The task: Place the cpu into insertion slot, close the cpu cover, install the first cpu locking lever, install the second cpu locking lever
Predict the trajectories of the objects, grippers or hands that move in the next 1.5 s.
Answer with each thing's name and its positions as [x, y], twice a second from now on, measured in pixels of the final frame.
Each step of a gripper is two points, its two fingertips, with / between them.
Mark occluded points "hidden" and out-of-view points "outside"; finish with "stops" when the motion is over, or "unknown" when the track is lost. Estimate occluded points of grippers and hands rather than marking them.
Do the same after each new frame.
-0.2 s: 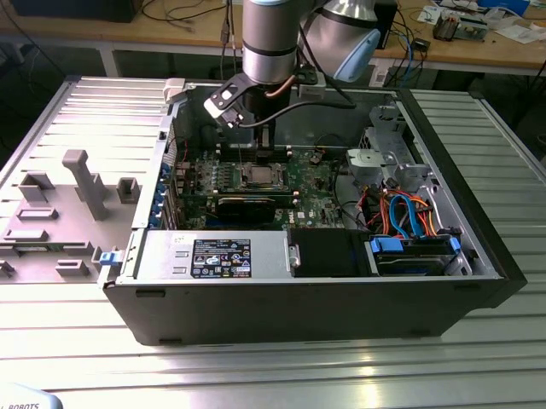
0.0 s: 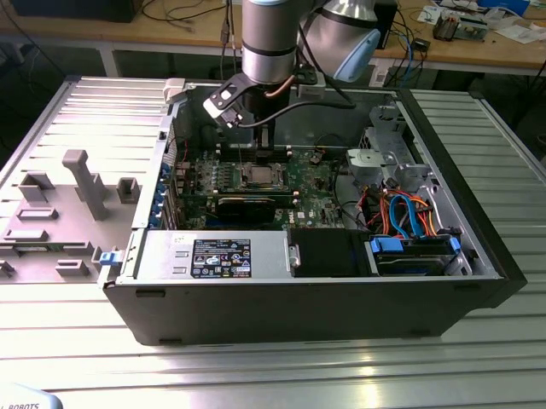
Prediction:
gripper: [262, 162]/[262, 162] [261, 162]/[261, 162] [254, 164]/[254, 164] [250, 168]/[250, 168]

